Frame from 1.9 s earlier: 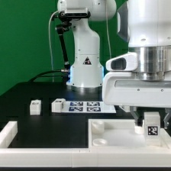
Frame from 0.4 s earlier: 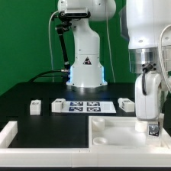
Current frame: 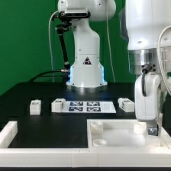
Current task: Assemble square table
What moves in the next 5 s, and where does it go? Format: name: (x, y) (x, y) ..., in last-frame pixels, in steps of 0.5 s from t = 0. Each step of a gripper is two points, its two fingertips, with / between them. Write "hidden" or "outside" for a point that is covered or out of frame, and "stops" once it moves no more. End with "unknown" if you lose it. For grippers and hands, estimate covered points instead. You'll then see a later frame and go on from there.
gripper: (156, 126)/(154, 131) (158, 105)/(157, 113) (161, 95)/(161, 102) (159, 94)/(160, 101) (147, 91)/(156, 95) (144, 93)/(163, 95) (145, 96)/(169, 96) (143, 98)/(169, 98) (135, 103)/(155, 101) (129, 105)/(149, 102) (124, 103)/(143, 100)

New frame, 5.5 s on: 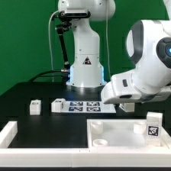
white table leg with tags: (126, 105) (126, 105) (127, 105) (127, 105) (123, 94) (122, 92) (119, 94) (111, 93) (101, 92) (91, 91) (96, 106)
gripper: (118, 105)/(137, 104) (121, 104)/(140, 104) (121, 104)/(137, 104) (124, 104)/(133, 104) (121, 96)/(130, 95) (117, 92)/(127, 91) (114, 91)/(125, 90) (108, 92)/(119, 92) (85, 81)/(98, 81) (82, 85)/(96, 85) (85, 105)/(98, 106)

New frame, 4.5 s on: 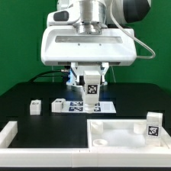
white table leg with tags: (91, 91) (96, 106) (100, 119) (101, 122) (100, 125) (98, 126) (97, 126) (97, 126) (97, 126) (98, 125) (99, 126)
gripper: (82, 85)/(96, 85) (85, 105)/(98, 106) (92, 113)/(106, 113) (92, 116)/(106, 116) (94, 120)/(108, 120) (87, 121)/(113, 121) (85, 121)/(115, 121) (85, 122)/(116, 120) (88, 126)/(118, 122) (93, 125)/(107, 124) (95, 127)/(105, 128)

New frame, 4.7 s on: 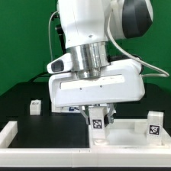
white table leg with tags: (99, 125) (100, 126) (100, 127) (101, 127) (99, 127) (99, 128) (101, 128) stops
gripper: (93, 125)/(105, 125) (97, 127)/(103, 130) (96, 126)/(106, 130) (84, 126)/(112, 125) (86, 128)/(108, 124) (92, 127)/(105, 127) (99, 126)/(102, 130) (96, 123)/(108, 128) (87, 125)/(117, 126) (90, 126)/(115, 126) (92, 126)/(103, 128)

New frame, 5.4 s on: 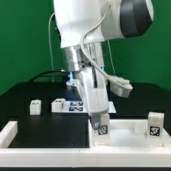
gripper: (93, 125)/(96, 129) (96, 122)/(112, 127) (90, 124)/(119, 126) (84, 127)/(111, 127) (92, 127)/(105, 128) (98, 125)/(100, 130) (99, 124)/(99, 132) (93, 126)/(110, 132) (92, 129)/(117, 130) (96, 129)/(107, 131) (101, 128)/(104, 134)

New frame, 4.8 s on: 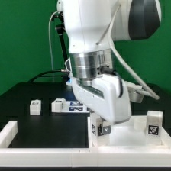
gripper: (97, 128)/(104, 132) (105, 128)/(103, 135) (108, 125)/(102, 139) (121, 101)/(118, 113) (127, 99)/(125, 112) (125, 103)/(123, 113) (127, 107)/(126, 119) (125, 110)/(124, 120) (123, 118)/(125, 128) (123, 123)/(124, 132) (124, 126)/(124, 128)

